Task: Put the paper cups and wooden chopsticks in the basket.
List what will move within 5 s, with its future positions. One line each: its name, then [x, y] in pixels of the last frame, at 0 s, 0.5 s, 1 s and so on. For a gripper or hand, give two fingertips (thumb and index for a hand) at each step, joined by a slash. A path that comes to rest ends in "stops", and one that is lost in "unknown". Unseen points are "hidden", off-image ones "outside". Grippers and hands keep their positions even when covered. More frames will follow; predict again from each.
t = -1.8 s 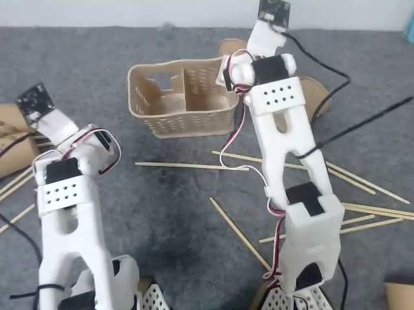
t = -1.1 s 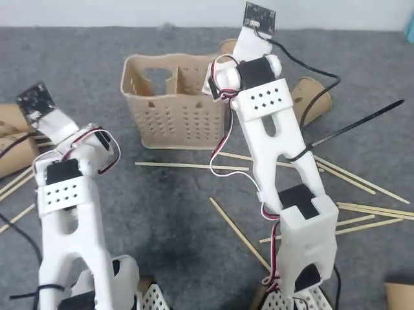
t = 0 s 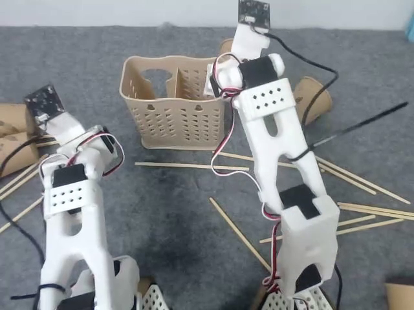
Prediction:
beige perforated basket: [175, 102] [175, 102] [175, 102] [166, 103] [153, 104] [127, 107] stops
left gripper: [82, 157]/[93, 150] [82, 156]/[94, 149] [82, 156]/[94, 149] [65, 157]/[75, 149] [50, 159]/[61, 150] [51, 158]/[61, 149] [54, 152]/[65, 143] [60, 148]/[71, 139] [63, 145]/[74, 137] [72, 138]/[83, 130] [102, 123]/[116, 115]
right gripper: [228, 99]/[241, 101] [230, 97]/[243, 98] [289, 86]/[301, 88] [254, 103]/[267, 104] [220, 121]/[232, 120] [198, 139]/[211, 136] [232, 134]/[246, 130] [270, 121]/[288, 116] [291, 111]/[313, 104] [289, 116]/[314, 108] [291, 144]/[314, 139]

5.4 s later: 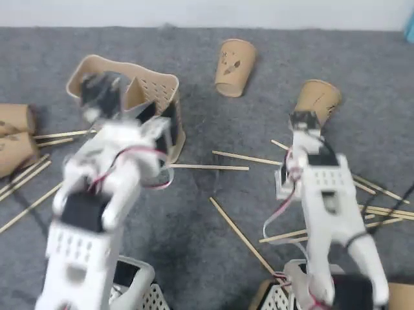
wooden chopstick: [317, 229] [317, 229] [317, 229] [317, 229] [317, 229] [317, 229] [318, 230] [323, 234] [325, 236] stops
left gripper: [154, 102]/[173, 102] [202, 97]/[215, 98] [231, 111]/[244, 114] [261, 126]/[274, 130] [261, 124]/[274, 129] [262, 123]/[275, 127] [262, 121]/[275, 125] [261, 119]/[274, 123] [258, 116]/[270, 121] [252, 114]/[265, 119] [247, 112]/[261, 117]
right gripper: [289, 192]/[313, 191] [289, 208]/[313, 207] [289, 208]/[313, 207] [289, 208]/[313, 207] [290, 210]/[314, 209] [291, 212]/[316, 211] [297, 215]/[322, 215] [322, 224]/[345, 226] [331, 227]/[355, 230] stops

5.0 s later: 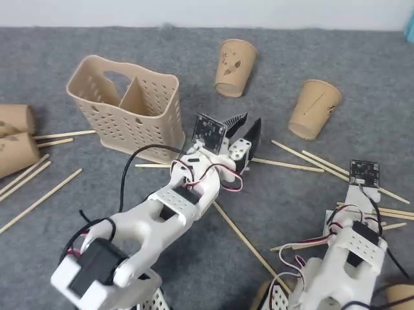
beige perforated basket: [128, 108] [128, 108] [101, 101] [100, 102] [103, 104] [104, 105] [94, 102] [87, 100] [73, 97] [71, 100] [72, 102]
brown paper cup: [10, 120] [10, 120] [10, 120] [10, 120] [10, 120] [10, 120] [11, 116] [12, 111] [12, 108] stops
wooden chopstick: [43, 136] [43, 136] [41, 133] [41, 132] [41, 132] [41, 132] [40, 129] [39, 126] [38, 123] stops
left gripper: [247, 112]/[261, 117] [206, 106]/[221, 106] [143, 106]/[157, 105] [140, 107]/[155, 106] [149, 111]/[163, 110] [154, 114]/[167, 113] [137, 112]/[151, 111] [123, 110]/[137, 107] [92, 111]/[106, 105] [97, 116]/[111, 110] [113, 117]/[127, 113]
right gripper: [332, 226]/[356, 229] [326, 220]/[350, 221] [326, 213]/[351, 214] [328, 210]/[353, 211] [332, 208]/[357, 209] [334, 204]/[360, 206] [317, 170]/[346, 169] [263, 137]/[292, 127] [208, 120]/[236, 113] [208, 116]/[237, 104] [241, 91]/[270, 81]

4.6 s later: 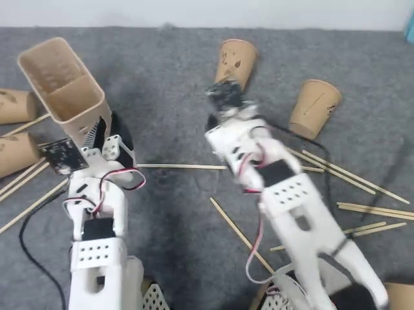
left gripper: [100, 117]/[114, 111] [116, 118]/[131, 114] [127, 120]/[142, 118] [127, 121]/[142, 118] [127, 121]/[143, 119] [133, 121]/[147, 119] [133, 121]/[147, 119] [133, 121]/[147, 120] [133, 123]/[147, 121] [146, 119]/[160, 118] [161, 99]/[176, 98]
right gripper: [211, 116]/[239, 102] [249, 85]/[278, 76] [258, 87]/[283, 80] [248, 89]/[272, 83] [250, 96]/[273, 89] [244, 100]/[270, 91] [208, 115]/[232, 98] [201, 118]/[222, 98] [204, 119]/[226, 100] [241, 150]/[264, 133] [258, 174]/[284, 163]
human hand: outside outside outside [230, 298]/[241, 308] [235, 308]/[247, 309] outside outside outside outside outside outside

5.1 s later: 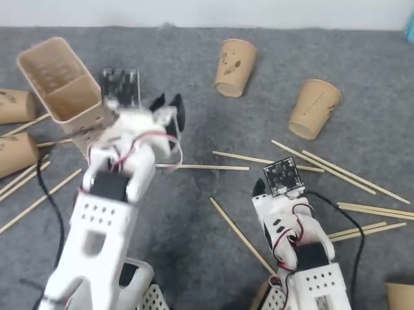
left gripper: [164, 94]/[179, 93] [172, 73]/[187, 72] [181, 51]/[194, 51] [190, 30]/[202, 30] [191, 39]/[202, 41] [175, 79]/[186, 79] [172, 82]/[184, 83] [158, 80]/[171, 81] [146, 132]/[158, 133] [133, 174]/[146, 174] [139, 170]/[152, 171]
human hand: outside outside outside [214, 230]/[216, 244] [211, 261]/[208, 271] outside outside outside outside outside outside

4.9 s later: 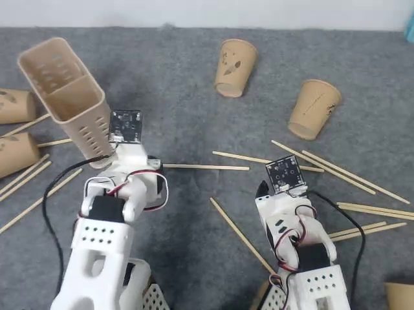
left gripper: [138, 170]/[151, 171] [140, 168]/[153, 169] [140, 162]/[153, 163] [137, 158]/[150, 158] [135, 162]/[148, 162] [134, 170]/[147, 170] [121, 170]/[134, 169] [109, 169]/[122, 167] [104, 171]/[117, 168] [104, 174]/[117, 171] [105, 176]/[118, 173]
right gripper: [263, 180]/[290, 170] [263, 180]/[290, 170] [266, 177]/[293, 168] [270, 179]/[297, 171] [273, 186]/[300, 179] [267, 175]/[293, 167] [245, 147]/[270, 136] [222, 119]/[246, 106] [216, 104]/[238, 90] [220, 97]/[241, 84] [223, 92]/[243, 79]

